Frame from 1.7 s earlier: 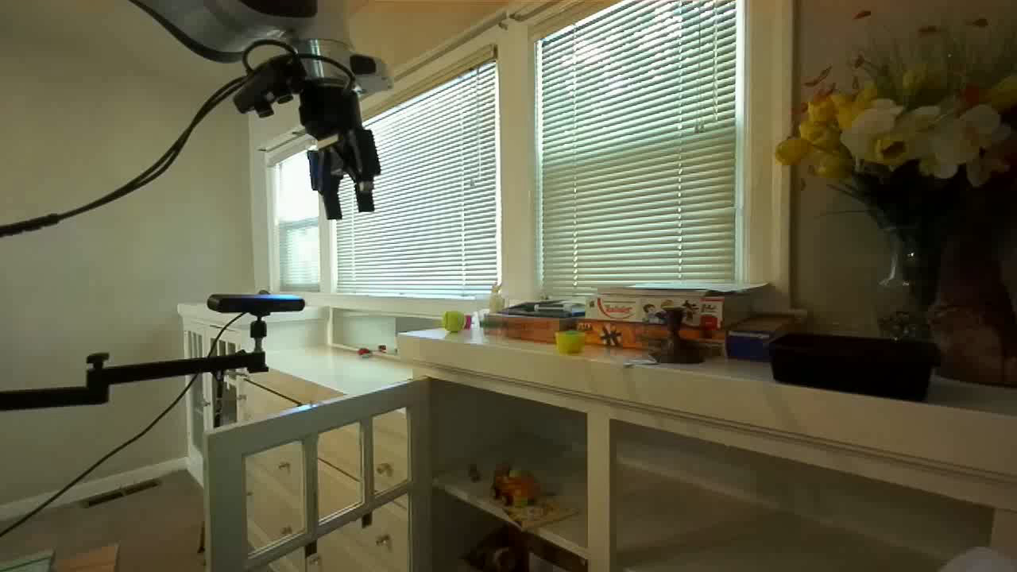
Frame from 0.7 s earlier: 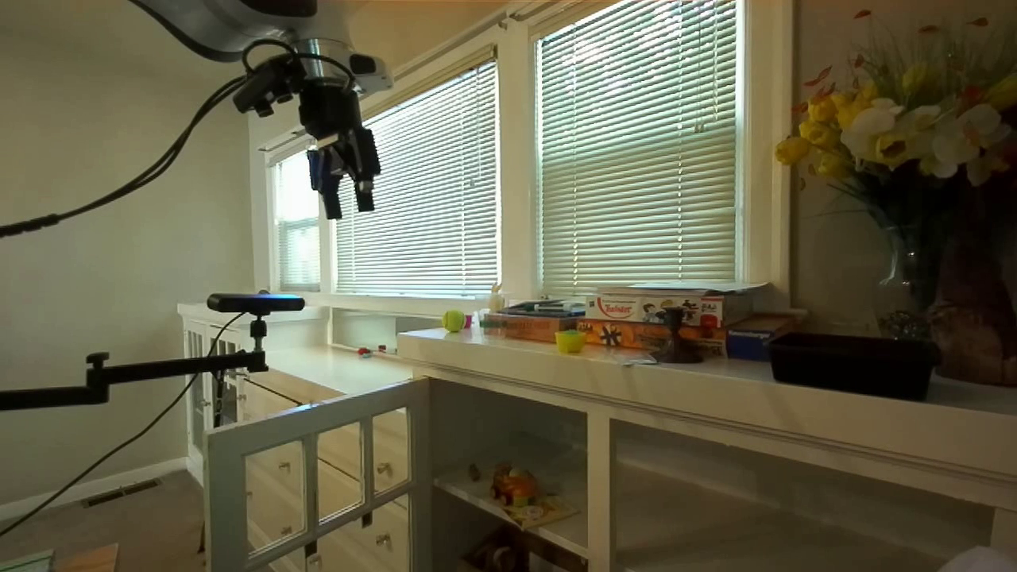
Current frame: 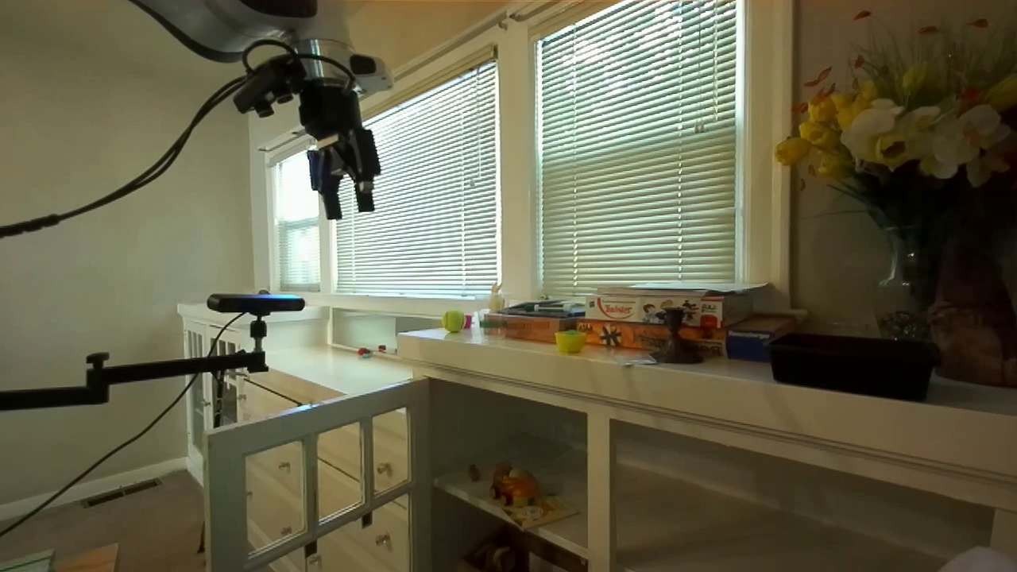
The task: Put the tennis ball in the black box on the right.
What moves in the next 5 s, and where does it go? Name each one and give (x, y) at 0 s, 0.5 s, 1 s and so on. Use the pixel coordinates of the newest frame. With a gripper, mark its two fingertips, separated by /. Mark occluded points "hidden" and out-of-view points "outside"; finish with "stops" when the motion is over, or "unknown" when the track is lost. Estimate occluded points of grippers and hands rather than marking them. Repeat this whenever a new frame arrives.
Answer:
gripper: (368, 210)/(339, 218) (368, 210)/(339, 218) (368, 210)/(339, 218) (371, 210)/(341, 218) (436, 214)/(406, 217) (472, 230)/(437, 231) (478, 239)/(440, 239) (476, 252)/(439, 250) (478, 251)/(441, 249) (485, 260)/(448, 258) (480, 270)/(443, 268)

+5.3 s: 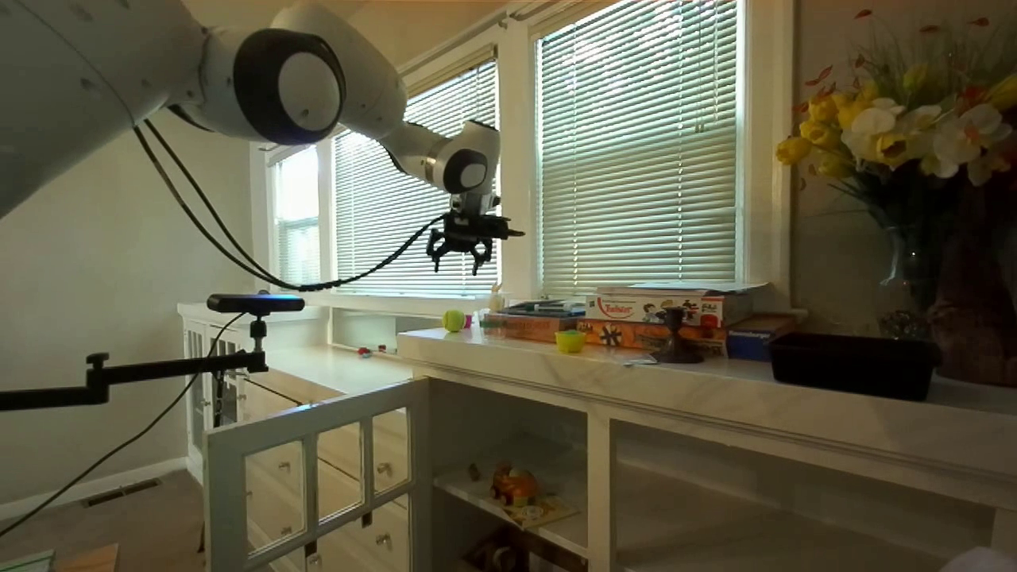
gripper: (473, 275)/(438, 272) (468, 284)/(435, 282) (465, 289)/(431, 288) (469, 297)/(436, 298) (470, 295)/(437, 297) (474, 296)/(440, 297) (465, 309)/(432, 309) (464, 313)/(431, 318) (468, 310)/(436, 317) stops

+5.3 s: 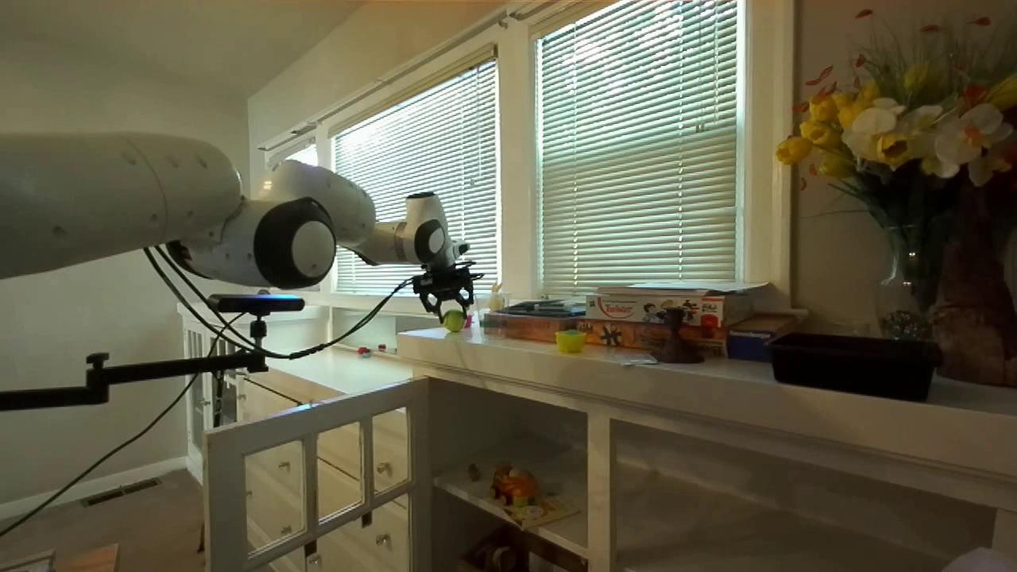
yellow-green tennis ball: (454, 321) (451, 304) (453, 276) (448, 255) (472, 228) (505, 187) (532, 155) (558, 127) (584, 110) (593, 108) (595, 110)
gripper: (465, 317)/(444, 321) (463, 305)/(442, 309) (465, 270)/(445, 275) (458, 247)/(440, 254) (474, 232)/(457, 240) (514, 171)/(501, 186) (535, 145)/(526, 159) (562, 115)/(555, 130) (587, 97)/(582, 111) (598, 98)/(592, 110) (598, 100)/(594, 112)

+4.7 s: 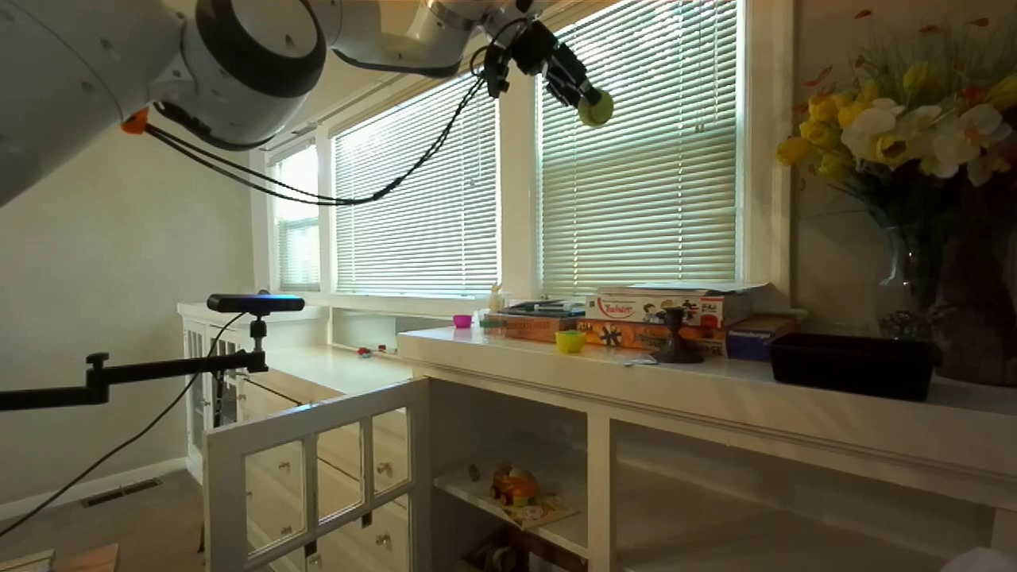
yellow-green tennis ball: (594, 108) (598, 110) (638, 89) (722, 69) (747, 85) (772, 100) (808, 143) (819, 155) (826, 193) (833, 239) (839, 284)
gripper: (598, 98)/(592, 110) (597, 102)/(594, 115) (635, 74)/(639, 91) (726, 58)/(720, 76) (729, 64)/(723, 81) (778, 84)/(758, 99) (835, 129)/(794, 141) (843, 145)/(799, 156) (877, 187)/(826, 195) (882, 252)/(828, 255) (870, 282)/(815, 283)

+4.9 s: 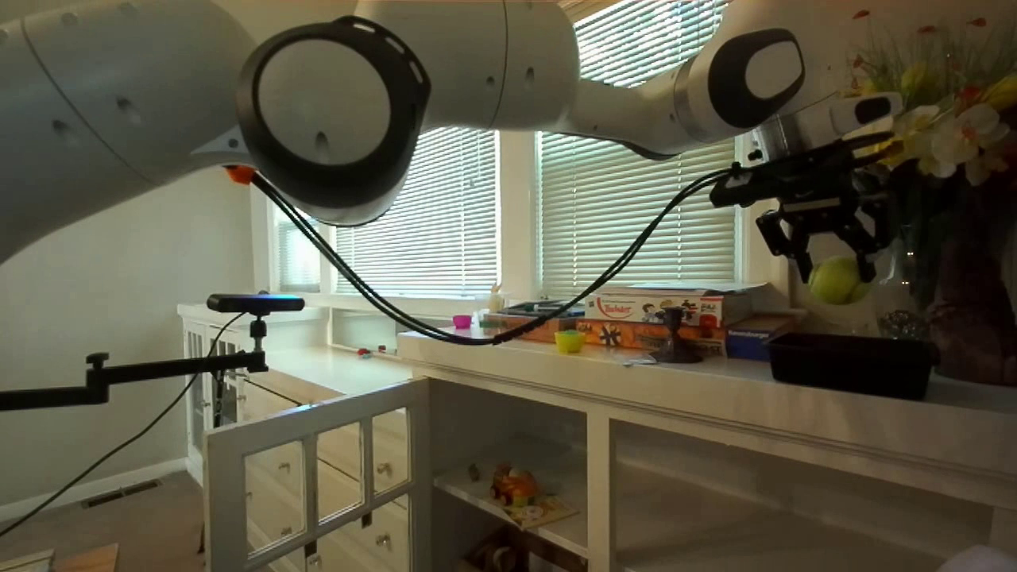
yellow-green tennis ball: (839, 280) (839, 309) (836, 338) (829, 352) stops
gripper: (869, 279)/(815, 281) (874, 307)/(817, 308) (868, 339)/(811, 338) (892, 234)/(809, 249) (782, 151)/(719, 166) (704, 158)/(662, 168) (705, 187)/(664, 194) (647, 256)/(612, 253) (576, 236)/(551, 232) (550, 230)/(528, 226) (548, 252)/(527, 246)

